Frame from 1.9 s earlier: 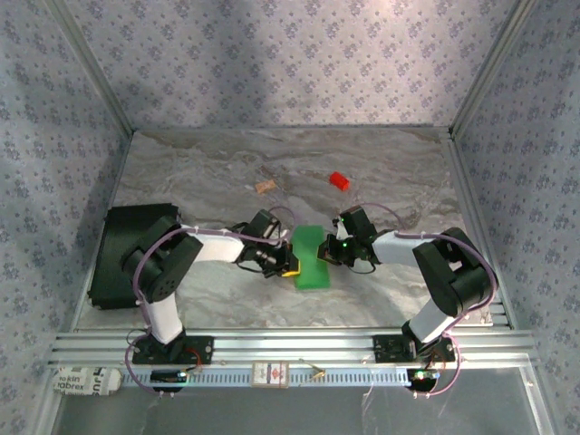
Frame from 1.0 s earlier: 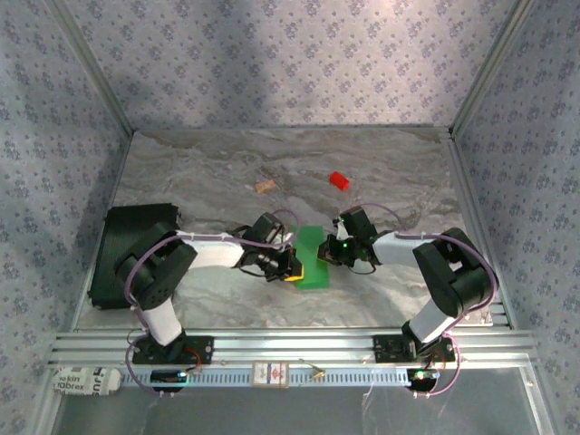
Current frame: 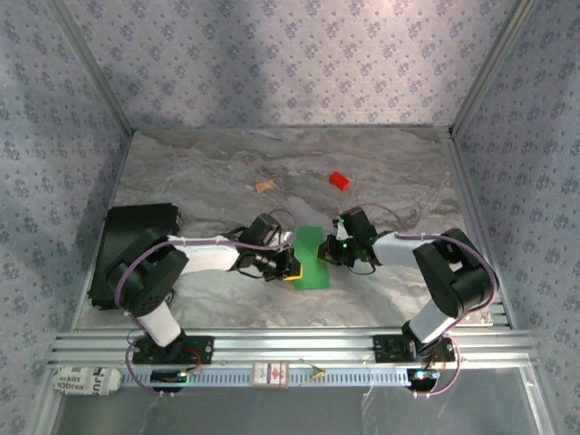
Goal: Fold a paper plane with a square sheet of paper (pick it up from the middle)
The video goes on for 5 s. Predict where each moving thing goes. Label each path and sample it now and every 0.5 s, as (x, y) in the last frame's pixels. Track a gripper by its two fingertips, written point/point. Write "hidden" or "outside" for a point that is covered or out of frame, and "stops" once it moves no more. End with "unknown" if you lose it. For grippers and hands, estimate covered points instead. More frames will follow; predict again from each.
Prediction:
robot's left gripper: (301, 276)/(301, 276) (297, 288)/(297, 288) (291, 290)/(291, 290) (290, 258)/(290, 257) (300, 239)/(300, 239) (300, 239)/(301, 238) (300, 239)/(300, 239) (300, 239)/(301, 238) (300, 238)/(301, 238) (299, 236)/(302, 234) (298, 222)/(302, 220)
robot's right gripper: (319, 257)/(319, 257) (319, 257)/(319, 257) (319, 256)/(319, 257) (331, 242)/(338, 245) (333, 264)/(341, 268) (325, 275)/(334, 280) (321, 278)/(329, 283) (317, 267)/(325, 272) (316, 264)/(322, 268) (319, 263)/(321, 265) (324, 258)/(325, 259)

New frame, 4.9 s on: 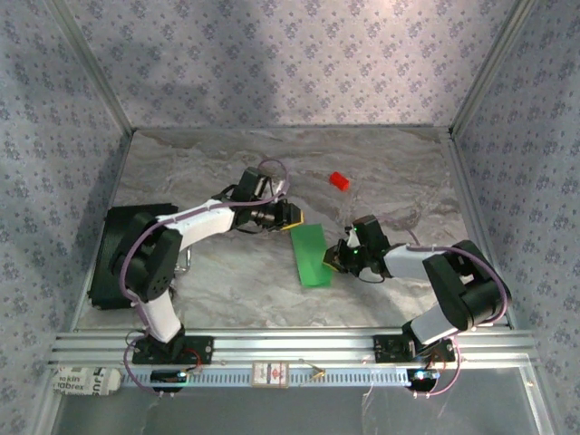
green paper sheet: (311, 256) (311, 254) (311, 255) (311, 255) (311, 255) (315, 249) stops
robot's left gripper: (299, 223)/(303, 221) (291, 233)/(298, 229) (288, 254)/(297, 249) (292, 255)/(298, 251) (297, 253)/(300, 250) (304, 244)/(306, 243) (306, 238)/(308, 237) (305, 240)/(307, 238) (297, 244)/(305, 238) (302, 249)/(315, 251) (315, 260)/(329, 275)
robot's right gripper: (323, 260)/(324, 261) (323, 255)/(324, 256) (321, 256)/(323, 258) (321, 257)/(323, 258) (323, 258)/(325, 259) (326, 255)/(328, 257) (328, 254)/(330, 256) (328, 252)/(330, 254) (327, 251)/(329, 253) (325, 248)/(327, 250) (325, 245)/(326, 247)

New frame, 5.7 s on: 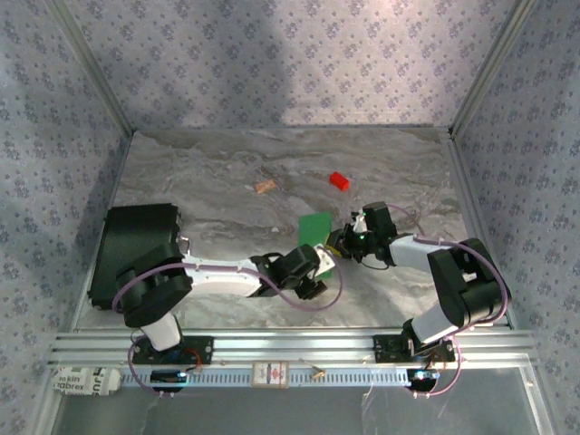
robot's left gripper: (310, 263)/(322, 283) (315, 259)/(325, 280) (318, 261)/(326, 281) (322, 259)/(328, 272) (323, 261)/(327, 270) (324, 263)/(325, 265) (315, 251)/(315, 251) (310, 255)/(310, 255) (308, 259)/(310, 259) (306, 261)/(306, 261) (305, 262)/(305, 262)
robot's right gripper: (325, 243)/(327, 246) (325, 242)/(327, 245) (324, 242)/(326, 244) (325, 241)/(327, 243) (326, 243)/(328, 245) (326, 243)/(328, 245) (332, 241)/(337, 247) (323, 258)/(326, 260) (314, 259)/(316, 261) (313, 257)/(315, 259) (311, 263)/(313, 264)

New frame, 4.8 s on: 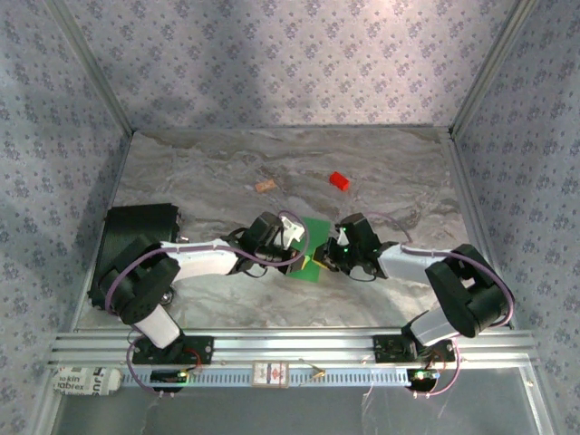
robot's right gripper: (313, 258)/(315, 260) (314, 268)/(315, 268) (324, 267)/(326, 268) (322, 261)/(324, 263) (327, 265)/(329, 266) (323, 263)/(325, 264) stops

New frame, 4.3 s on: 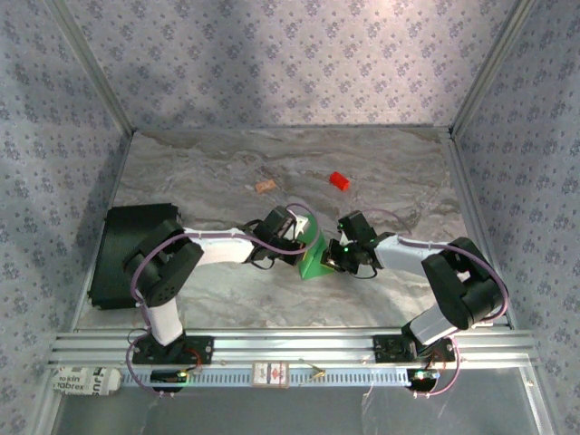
robot's right gripper: (323, 263)/(324, 264) (323, 263)/(324, 264) (323, 263)/(324, 264) (322, 263)/(324, 264) (315, 249)/(315, 249) (311, 249)/(312, 249) (315, 252)/(315, 252) (318, 245)/(318, 245) (322, 237)/(322, 237) (323, 237)/(324, 237) (315, 244)/(316, 244)

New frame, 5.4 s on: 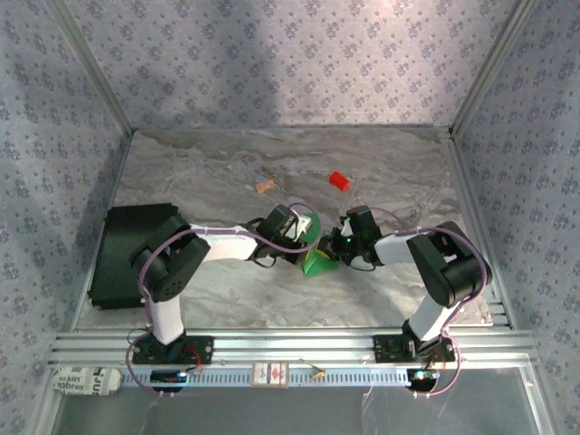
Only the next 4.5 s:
robot's left gripper: (304, 252)/(306, 253) (296, 241)/(301, 242) (313, 260)/(313, 260) (318, 264)/(318, 264) (312, 269)/(312, 269) (310, 271)/(310, 271) (301, 278)/(301, 278) (312, 264)/(312, 264) (309, 264)/(309, 264) (305, 268)/(305, 268)

